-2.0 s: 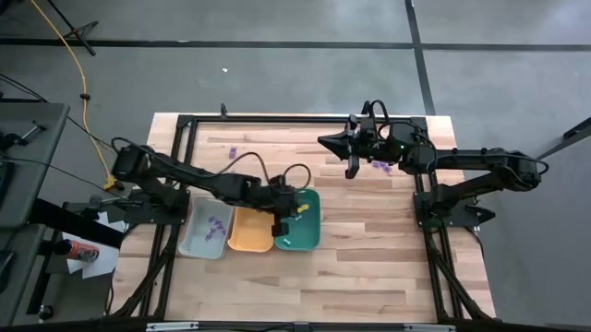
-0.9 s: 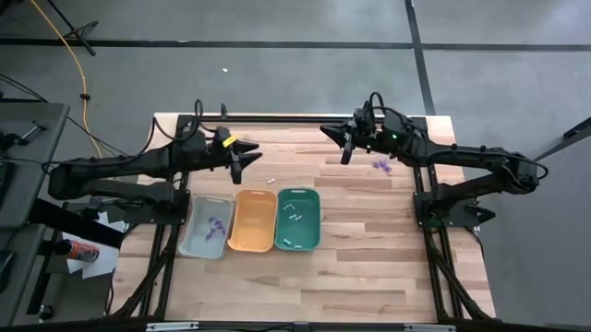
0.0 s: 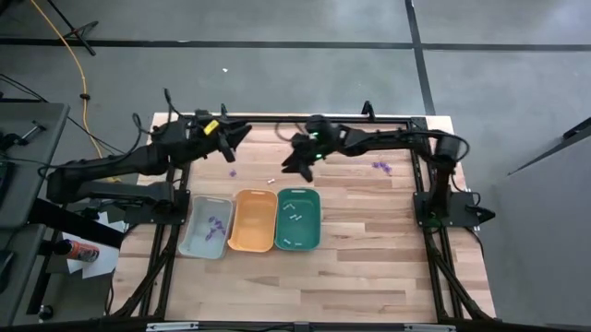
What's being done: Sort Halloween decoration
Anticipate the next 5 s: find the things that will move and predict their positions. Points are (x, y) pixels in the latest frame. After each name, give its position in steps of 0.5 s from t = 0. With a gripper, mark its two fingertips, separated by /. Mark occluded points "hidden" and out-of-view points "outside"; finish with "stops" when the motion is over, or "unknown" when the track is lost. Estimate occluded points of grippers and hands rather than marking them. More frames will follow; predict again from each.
green plastic bin: (297, 219) (297, 217) (301, 214) (307, 209) (307, 209) (307, 209) (306, 212) (306, 215) (303, 226) stops
robot's left gripper: (248, 122)/(252, 126) (241, 116)/(245, 122) (242, 118)/(246, 123) (241, 114)/(244, 120) (240, 112)/(242, 117) stops
robot's right gripper: (283, 172)/(283, 166) (268, 180)/(269, 174) (269, 187)/(269, 180) (265, 182)/(265, 182) (262, 173)/(262, 173) (296, 166)/(296, 166) (309, 163)/(309, 163) (316, 183)/(316, 183) (302, 179)/(302, 179) (271, 166)/(271, 165) (274, 188)/(275, 181)

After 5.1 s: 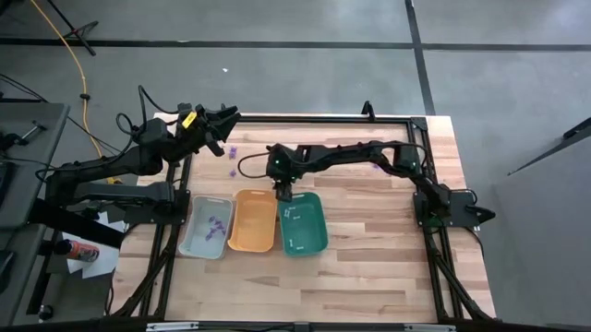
robot's left gripper: (237, 108)/(240, 114) (237, 108)/(240, 113) (237, 107)/(240, 113) (237, 108)/(240, 113) (237, 107)/(240, 113) (237, 107)/(240, 113) (237, 107)/(240, 113) (236, 107)/(240, 113) (227, 104)/(230, 110) stops
robot's right gripper: (274, 187)/(275, 180) (268, 184)/(270, 177) (280, 164)/(283, 157) (278, 178)/(281, 171) (275, 182)/(277, 175) (273, 186)/(275, 179) (276, 186)/(278, 179) (278, 179)/(278, 178) (284, 158)/(284, 158) (286, 133)/(286, 132) (297, 131)/(303, 125)

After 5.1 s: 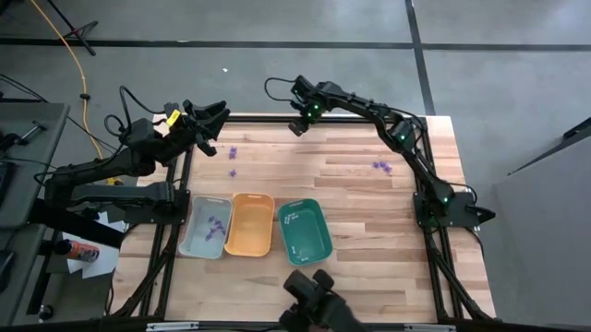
robot's left gripper: (226, 103)/(229, 110) (226, 103)/(229, 109) (226, 103)/(229, 109) (226, 103)/(230, 110) (226, 103)/(230, 110) (228, 104)/(231, 110) (282, 116)/(285, 121) (298, 130)/(298, 130) stops
robot's right gripper: (299, 131)/(305, 125) (292, 124)/(292, 124) (292, 121)/(292, 121) (299, 123)/(299, 123) (316, 126)/(316, 126) (356, 142)/(356, 142) (364, 130)/(364, 130) (351, 133)/(355, 130) (351, 138)/(355, 131) (350, 143)/(354, 137) (351, 143)/(355, 138)

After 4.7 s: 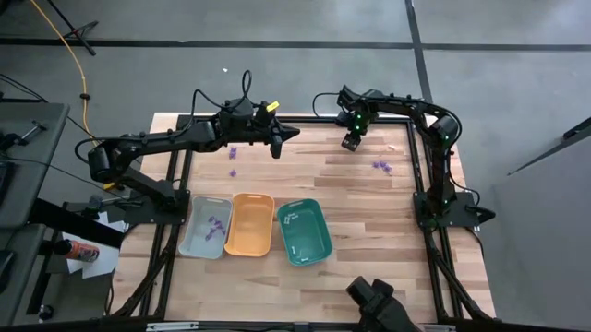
robot's left gripper: (299, 132)/(299, 132) (299, 132)/(299, 132) (299, 132)/(299, 132) (299, 132)/(299, 132) (290, 128)/(290, 128) (268, 106)/(268, 106) stops
robot's right gripper: (352, 145)/(356, 139) (352, 141)/(354, 138) (354, 141)/(354, 141) (354, 141)/(354, 141) (350, 131)/(350, 131) (322, 137)/(322, 137) (297, 185)/(297, 185) (308, 210)/(308, 210) (308, 216)/(308, 216) (307, 219)/(305, 217) (313, 209)/(308, 200)

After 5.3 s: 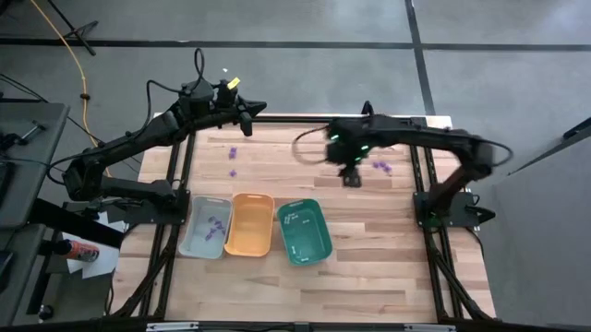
robot's right gripper: (338, 178)/(337, 168) (363, 166)/(368, 159) (376, 126)/(384, 121) (394, 153)/(400, 148) (391, 150)/(396, 143) (390, 152)/(394, 146) (393, 146)/(393, 146) (393, 146)/(394, 146) (385, 136)/(385, 136) (333, 138)/(333, 138) (309, 193)/(309, 193)

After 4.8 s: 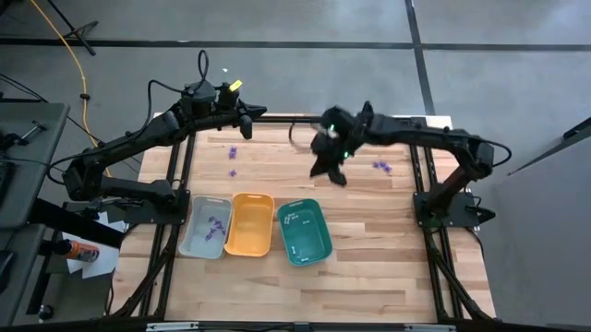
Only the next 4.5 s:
robot's left gripper: (265, 110)/(265, 110) (265, 109)/(266, 109) (265, 109)/(265, 110) (265, 109)/(265, 109) (266, 111)/(266, 111) (283, 161)/(283, 161) (280, 159)/(280, 159) (233, 161)/(239, 164) (224, 171)/(233, 175) (229, 174)/(238, 177)
robot's right gripper: (312, 174)/(312, 174) (308, 208)/(308, 208) (309, 229)/(309, 229) (313, 234)/(308, 225) (350, 196)/(348, 188) (345, 167)/(346, 160) (334, 163)/(335, 156) (331, 165)/(332, 158) stops

